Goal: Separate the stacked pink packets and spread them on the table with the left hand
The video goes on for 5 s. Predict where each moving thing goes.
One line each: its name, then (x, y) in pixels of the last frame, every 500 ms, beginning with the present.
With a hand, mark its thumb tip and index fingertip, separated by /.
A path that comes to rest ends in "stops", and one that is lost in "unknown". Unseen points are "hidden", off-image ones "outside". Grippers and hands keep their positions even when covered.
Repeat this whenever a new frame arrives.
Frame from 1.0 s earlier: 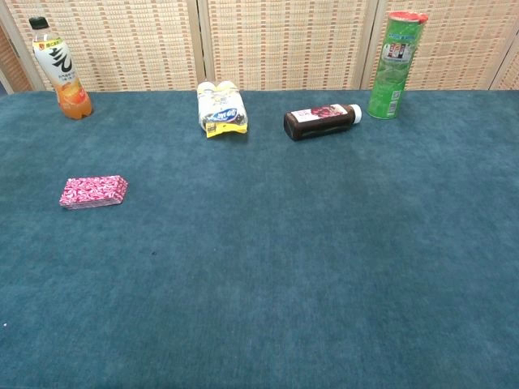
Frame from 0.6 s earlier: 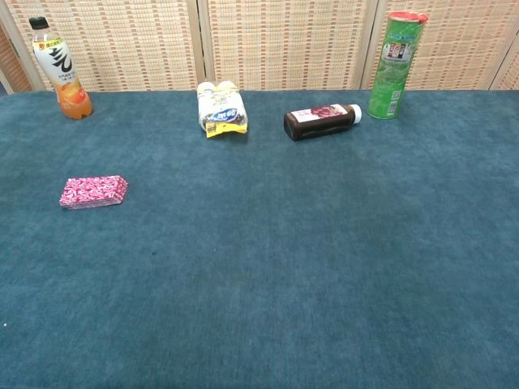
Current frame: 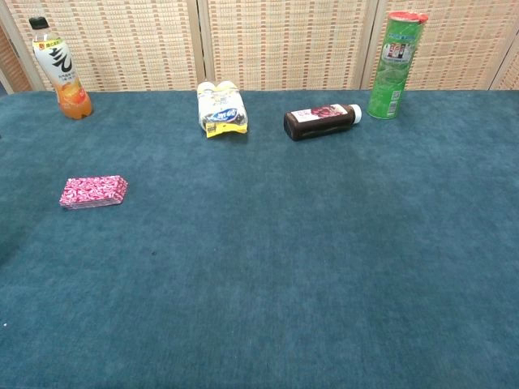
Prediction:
pink patterned packet: (93, 190) (93, 190) (93, 190) (93, 190) (93, 190) (93, 190) (93, 191) (93, 191) (92, 191) (91, 190) (73, 184)
left robot hand: outside (76, 196)/(90, 154) (92, 211)/(102, 172) (97, 207)/(105, 173) (92, 203)/(99, 172) (94, 203)/(101, 174) (95, 204)/(100, 178) (94, 205)/(100, 178) (93, 206)/(99, 179) (92, 206)/(98, 179) (73, 200)/(80, 171)

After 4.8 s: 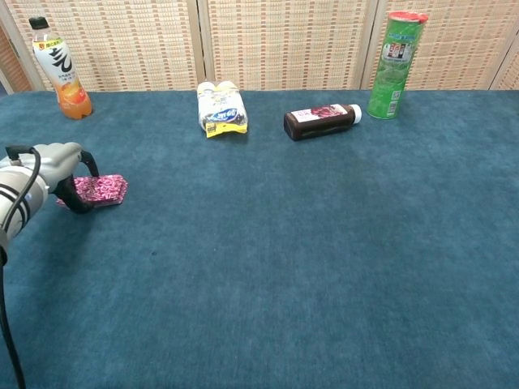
pink patterned packet: (90, 189) (49, 177) (0, 187) (10, 203) (10, 203) (10, 203) hidden hidden hidden (10, 203) (10, 203)
pink patterned packet: (96, 194) (96, 194) (96, 194) (96, 194) (96, 194) (96, 194) (96, 194) (96, 192) (96, 193) (92, 187) (41, 203)
left robot hand: (92, 205)/(97, 177) (44, 194)/(54, 163) (0, 203)/(1, 171) (0, 221)/(15, 181) (49, 203)/(63, 161) (83, 210)/(95, 171) (93, 209)/(101, 176) (94, 208)/(102, 180) (95, 209)/(103, 182) (91, 202)/(100, 175) (38, 220)/(50, 187)

